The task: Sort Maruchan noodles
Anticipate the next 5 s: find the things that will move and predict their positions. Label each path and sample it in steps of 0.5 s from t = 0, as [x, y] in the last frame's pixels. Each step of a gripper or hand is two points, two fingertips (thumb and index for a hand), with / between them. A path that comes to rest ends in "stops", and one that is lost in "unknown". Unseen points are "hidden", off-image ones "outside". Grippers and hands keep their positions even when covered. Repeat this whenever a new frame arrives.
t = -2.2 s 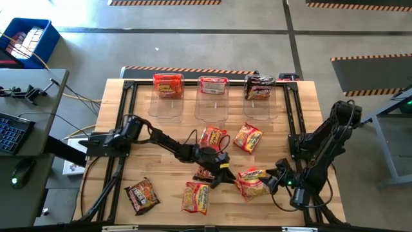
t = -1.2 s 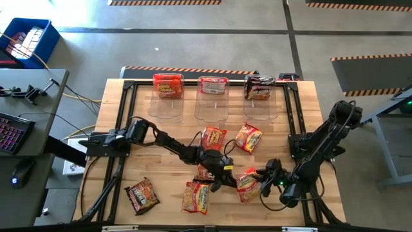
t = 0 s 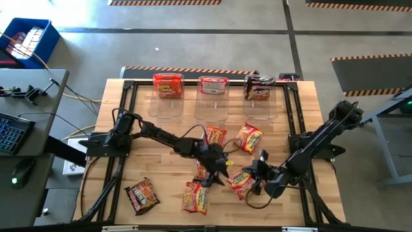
red and yellow noodle packet: [243, 184] [243, 184] [245, 183] [250, 177] [251, 170] [252, 163] [250, 159] [248, 156] [245, 156] stops
robot's left gripper: [228, 179]/[225, 186] [230, 178]/[226, 185] [231, 183]/[231, 183] [239, 177]/[239, 177] [245, 167]/[245, 167] [247, 154]/[247, 154] [248, 151]/[248, 151] [249, 147]/[249, 147] [249, 147]/[249, 147] [248, 151]/[248, 151] [248, 153]/[248, 153]
robot's right gripper: [242, 170]/[242, 170] [241, 170]/[241, 170] [243, 172]/[244, 167] [248, 180]/[251, 168] [254, 175]/[259, 164] [251, 170]/[257, 160] [246, 163]/[254, 154] [243, 162]/[252, 154] [248, 158]/[255, 151] [248, 157]/[250, 153] [241, 158]/[247, 150]

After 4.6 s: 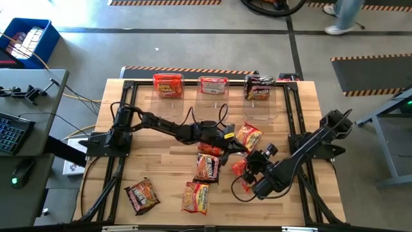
red and yellow noodle packet: [244, 156] [243, 157] [242, 157] [240, 154] [236, 152] [229, 151] [223, 147] [215, 133] [208, 119] [205, 96] [217, 86]
robot's left gripper: [248, 151]/[248, 151] [248, 153]/[248, 153] [248, 154]/[248, 154] [244, 156]/[244, 157] [223, 147]/[221, 153] [222, 143]/[219, 152] [215, 142]/[213, 151] [209, 141]/[207, 150] [199, 119]/[198, 123] [195, 93]/[195, 97] [207, 86]/[207, 89]
robot's right gripper: [247, 157]/[249, 153] [241, 158]/[247, 150] [242, 160]/[247, 154] [243, 158]/[244, 157] [241, 152]/[242, 151] [233, 150]/[233, 149] [220, 150]/[220, 149] [210, 146]/[211, 145] [209, 127]/[211, 122] [220, 111]/[221, 110] [227, 117]/[227, 117]

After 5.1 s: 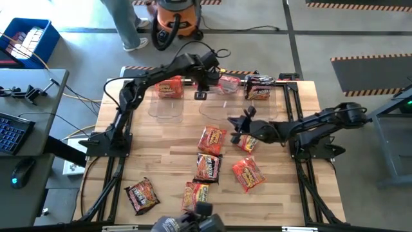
red and yellow noodle packet: [220, 84] [225, 84] [228, 85] [231, 86] [234, 87] [229, 87] [222, 87] [217, 87] [215, 86] [213, 85] [212, 84]
clear bin with red packets: [220, 98] [225, 99] [229, 100] [232, 101] [236, 103] [230, 102] [223, 100] [218, 99] [214, 99] [211, 98] [209, 98]
clear bin with black packets: [260, 97] [264, 98] [267, 98] [271, 98] [274, 99] stops
hand on the left: [153, 11]/[152, 15] outside outside outside outside outside outside [49, 7]/[47, 11] [45, 14]/[43, 18] [41, 20]/[39, 25] [50, 24]/[47, 28]
robot's left gripper: [208, 85]/[207, 88] [214, 86]/[213, 89] [221, 85]/[220, 88] [225, 86]/[224, 89] [227, 86]/[226, 89] [229, 87]/[228, 90] [218, 82]/[218, 85] [217, 85]/[216, 88] [216, 83]/[215, 86] [212, 84]/[212, 87] [207, 88]/[207, 90]
robot's right gripper: [228, 118]/[228, 118] [234, 115]/[234, 115] [234, 115]/[234, 115] [234, 115]/[234, 115] [234, 115]/[234, 115] [233, 116]/[233, 116] [234, 117]/[234, 117] [242, 109]/[242, 109] [239, 99]/[239, 99] [228, 96]/[228, 96] [226, 96]/[226, 96]

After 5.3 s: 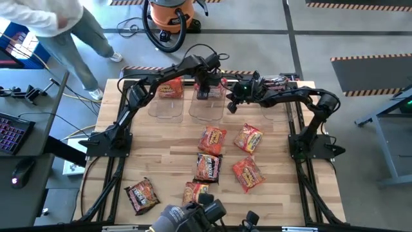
clear bin with black packets: [276, 99] [276, 99] [276, 99] [276, 99] [276, 99] [273, 99] [269, 99] [262, 100] [258, 100] [257, 99] [252, 98]
hand on the left: [66, 23]/[63, 27] [91, 70]/[90, 75] [101, 94]/[99, 98] [95, 75]/[95, 79] [87, 67]/[90, 72] [87, 66]/[90, 71] [87, 67]/[91, 71] [87, 66]/[91, 71] [87, 64]/[90, 69] stops
hand on the right: outside [93, 35]/[96, 37] outside [100, 58]/[104, 61] [93, 56]/[97, 59] stops
robot's left gripper: [208, 88]/[207, 91] [211, 84]/[210, 90] [208, 79]/[208, 85] [213, 75]/[213, 77] [208, 86]/[208, 87] [199, 104]/[199, 104] [200, 110]/[200, 110] stops
robot's right gripper: [226, 96]/[226, 96] [224, 96]/[224, 96] [224, 96]/[224, 96] [225, 93]/[225, 93] [257, 93]/[257, 93] [265, 97]/[265, 97] [254, 95]/[254, 95] [245, 95]/[245, 95] [269, 95]/[269, 95] [279, 97]/[279, 97] [269, 88]/[269, 88]

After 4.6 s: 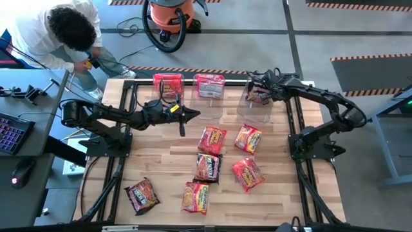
black noodle packet: [208, 168] [208, 168] [208, 168] [208, 168] [208, 168] [199, 164] [188, 160] [178, 155] [174, 153] [169, 149] [166, 147]
clear bin with black packets: [257, 99] [250, 97] stops
hand on the left: [86, 63]/[89, 67] [85, 61]/[89, 66] [86, 61]/[89, 66] [87, 72]/[88, 77] [89, 83]/[88, 88] outside outside outside outside outside outside
hand on the right: [91, 55]/[94, 58] [90, 55]/[94, 57] [90, 55]/[94, 57] [93, 50]/[97, 53] [96, 46]/[100, 49] [91, 40]/[95, 42] [84, 33]/[87, 36] [78, 27]/[80, 30] outside outside outside
robot's left gripper: [201, 113]/[201, 113] [201, 113]/[201, 113] [201, 113]/[201, 113] [202, 123]/[202, 123] [211, 159]/[211, 160] [208, 169]/[208, 169] [186, 161]/[186, 162] [171, 152]/[171, 152] [181, 158]/[181, 158] [174, 147]/[175, 148] [177, 147]/[177, 147]
robot's right gripper: [277, 95]/[277, 95] [267, 88]/[267, 88] [262, 84]/[262, 84] [245, 108]/[245, 108] [244, 113]/[244, 113] [243, 118]/[243, 118] stops

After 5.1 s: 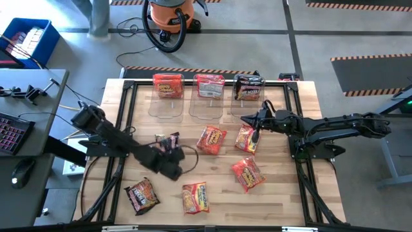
red and yellow noodle packet: [196, 198] [196, 198] [196, 192] [196, 184] [196, 183] [197, 182] [197, 181] [197, 180] [195, 179] [196, 176] [199, 173]
robot's left gripper: [179, 154]/[179, 155] [198, 193]/[197, 194] [194, 183]/[194, 184] [192, 196]/[191, 196] [185, 190]/[185, 191] [193, 189]/[193, 193] [196, 192]/[194, 200] [198, 194]/[195, 200] [198, 191]/[197, 193] [198, 188]/[198, 188] [199, 180]/[199, 180]
robot's right gripper: [241, 118]/[241, 118] [240, 118]/[240, 118] [240, 119]/[240, 119] [240, 119]/[240, 119] [240, 119]/[240, 119] [240, 119]/[240, 119] [240, 119]/[240, 119] [240, 120]/[240, 120] [240, 121]/[240, 121] [240, 150]/[238, 144] [224, 171]/[221, 157]

